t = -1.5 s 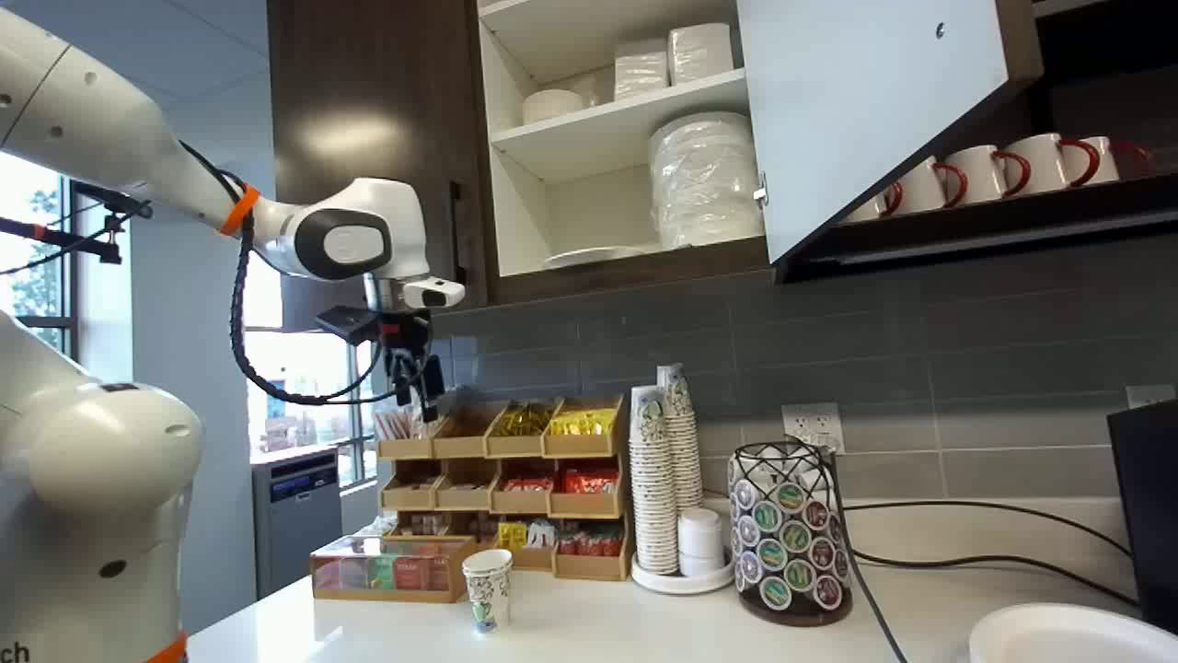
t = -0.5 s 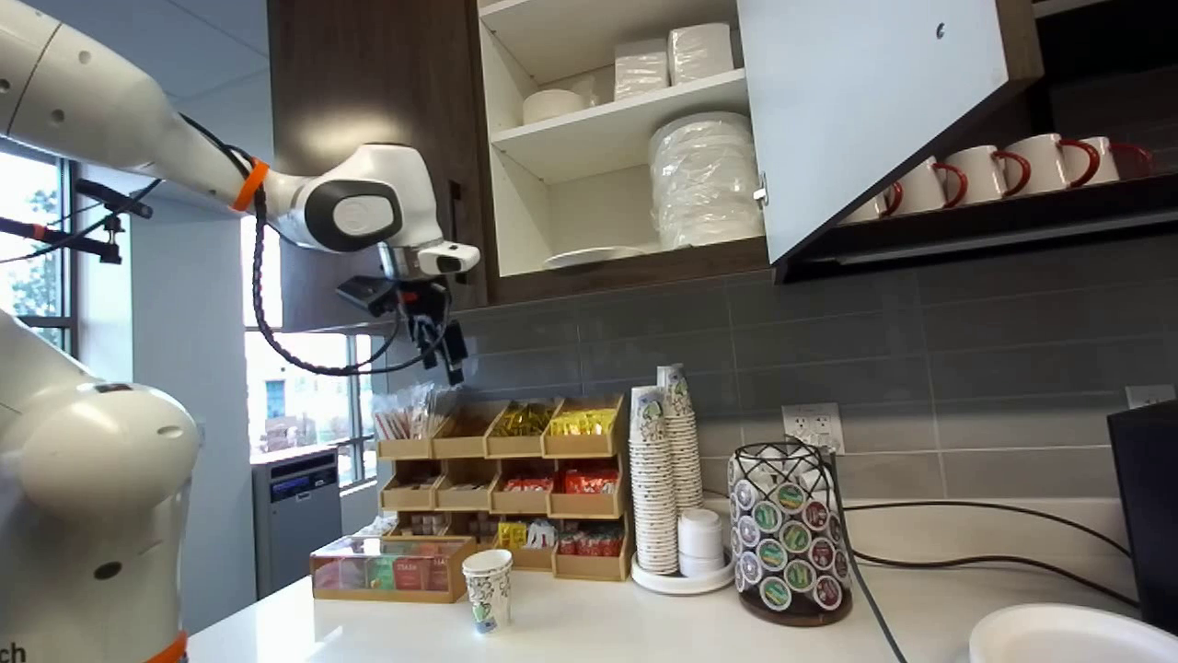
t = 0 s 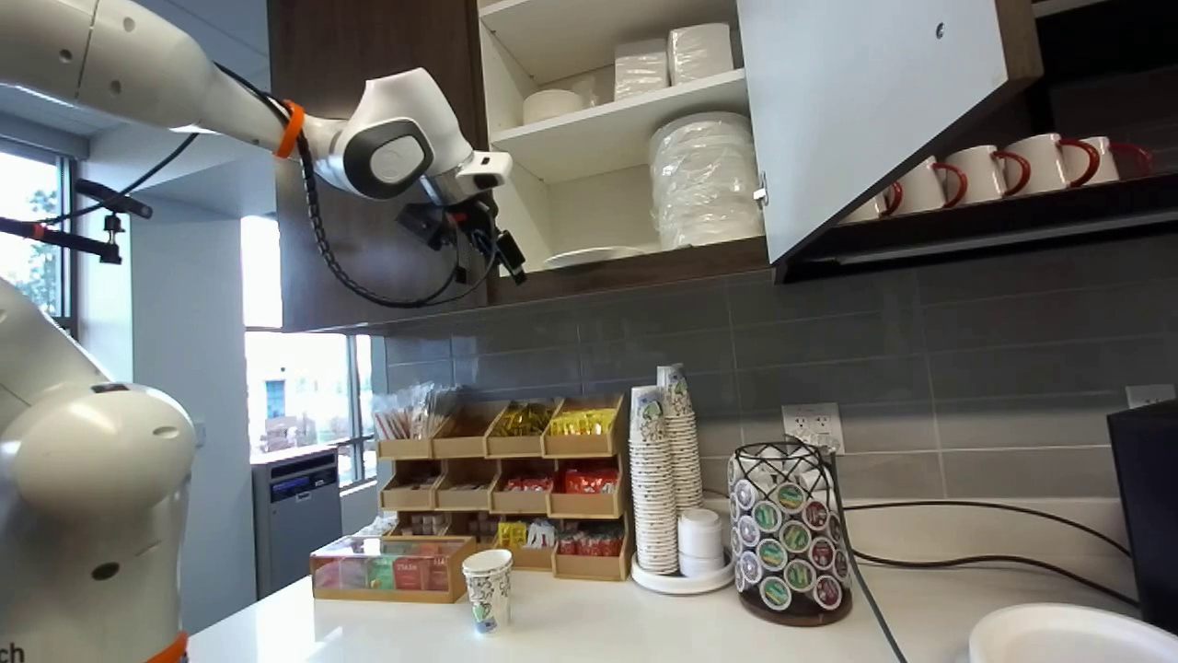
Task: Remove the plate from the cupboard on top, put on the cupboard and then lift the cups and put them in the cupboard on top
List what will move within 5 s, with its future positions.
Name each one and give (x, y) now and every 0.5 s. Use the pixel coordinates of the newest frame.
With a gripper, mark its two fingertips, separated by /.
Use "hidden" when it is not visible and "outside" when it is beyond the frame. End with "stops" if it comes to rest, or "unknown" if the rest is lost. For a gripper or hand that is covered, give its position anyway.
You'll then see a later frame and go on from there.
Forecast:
white paper plate: (593, 258) (593, 258) (593, 258) (593, 258) (593, 258) (593, 258) (595, 255) (590, 237) (565, 216) (507, 230) (473, 261)
gripper: (523, 283)/(498, 269) (547, 258)/(522, 244) (551, 246)/(529, 230) (569, 252)/(551, 233) (585, 256)/(570, 235) (591, 262)/(584, 251) (596, 255)/(595, 252) (599, 233)/(598, 232) (572, 204)/(572, 202) (522, 212)/(521, 210) (502, 244)/(501, 243)

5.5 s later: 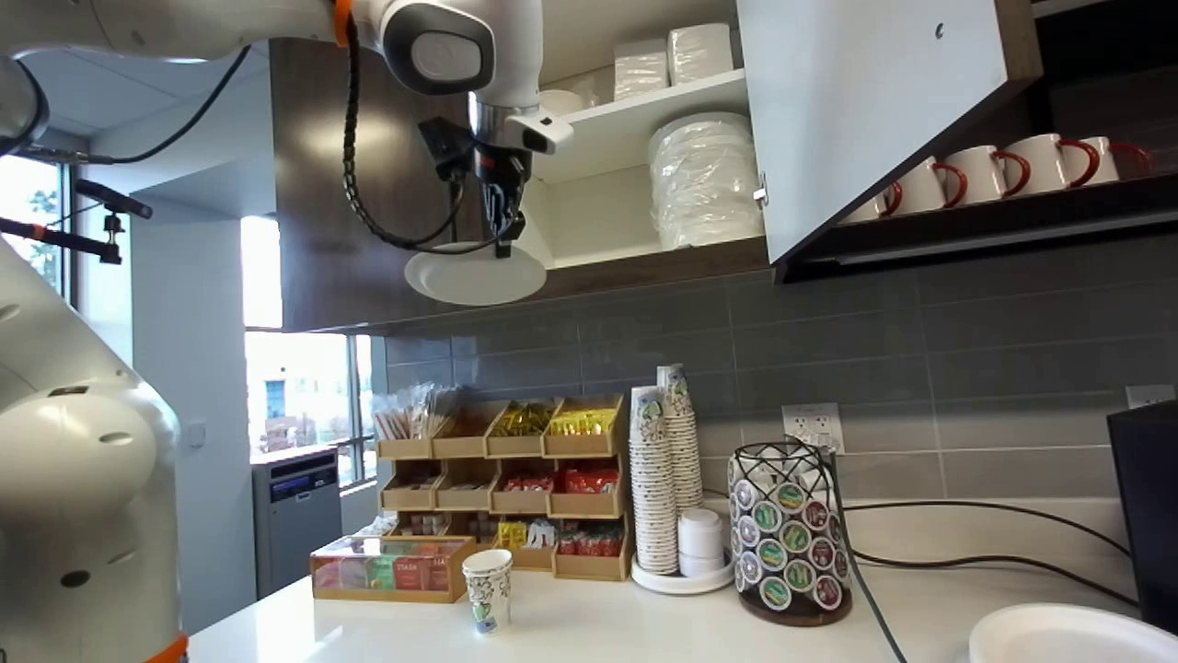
white paper plate: (475, 274) (483, 372) (513, 456) (545, 503) (546, 509) (554, 526) (569, 562) (591, 590) (595, 608) (609, 641) (609, 641)
gripper: (503, 259)/(503, 257) (504, 365)/(504, 364) (547, 445)/(546, 443) (569, 494)/(568, 493) (570, 495)/(569, 493) (580, 518)/(579, 516) (595, 559)/(594, 557) (617, 585)/(616, 583) (621, 605)/(618, 598) (659, 589)/(640, 559) (614, 558)/(587, 529)

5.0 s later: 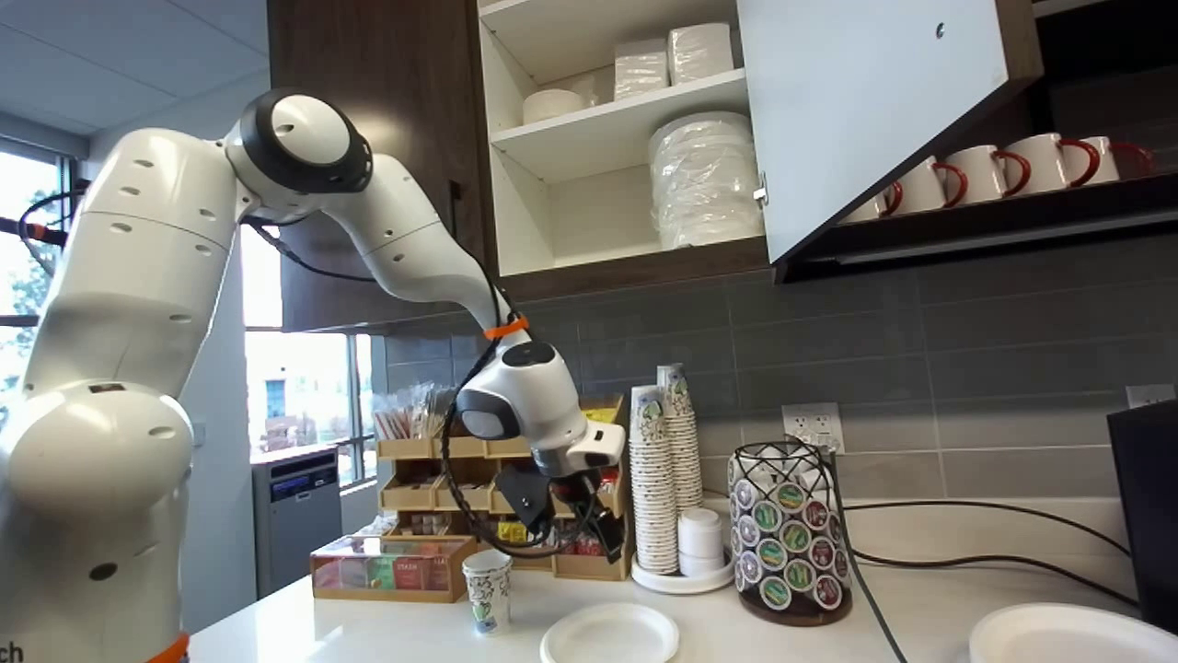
patterned paper cup: (488, 591) (488, 591) (488, 591) (488, 591) (488, 591) (495, 578) (516, 539) (537, 501) (548, 465) (552, 431) (555, 381)
gripper: (614, 558)/(587, 529) (549, 558)/(518, 539) (521, 567)/(487, 549) (513, 574)/(480, 555) (513, 579)/(484, 559) (508, 584)/(497, 576) (514, 572)/(512, 571) (545, 509)/(543, 508) (560, 443)/(559, 442) (561, 443)/(560, 442) (570, 367)/(568, 366)

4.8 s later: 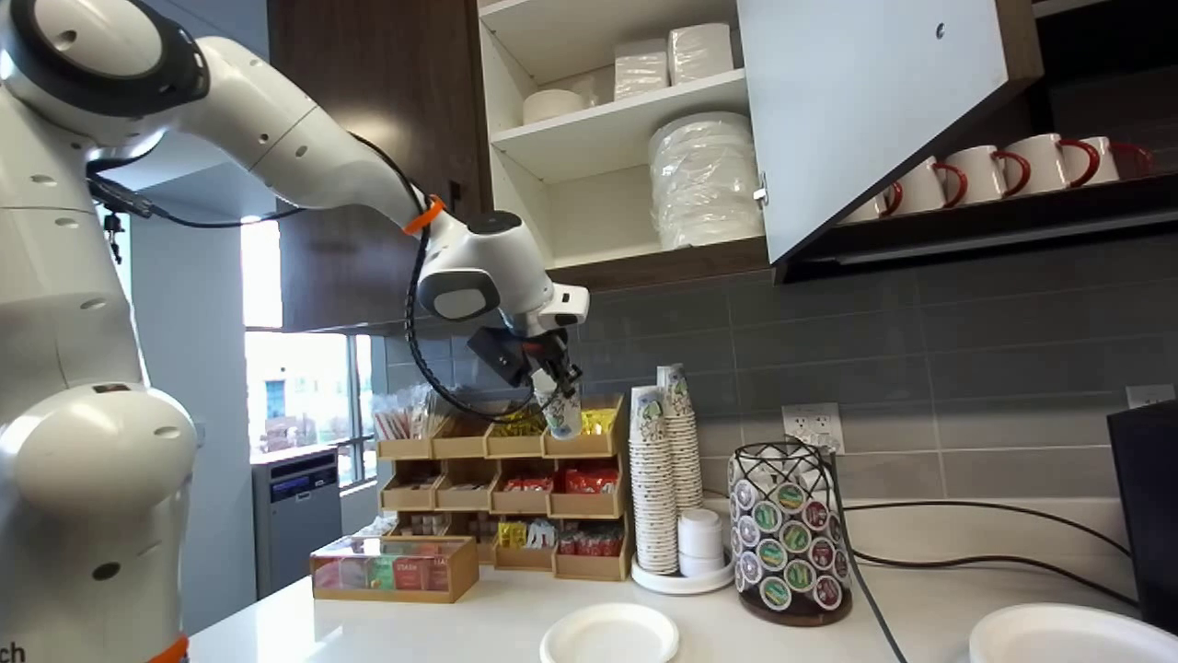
patterned paper cup: (558, 403) (550, 350) (522, 320) (521, 305) (523, 259) (528, 226) (541, 236) (550, 237) stops
gripper: (569, 396)/(568, 395) (564, 337)/(562, 337) (537, 303)/(535, 303) (537, 288)/(535, 287) (534, 214)/(532, 214) (544, 208)/(543, 208) (558, 217)/(557, 217) (568, 220)/(564, 220) (580, 214)/(561, 215) (589, 176)/(561, 179) (581, 147)/(546, 151)

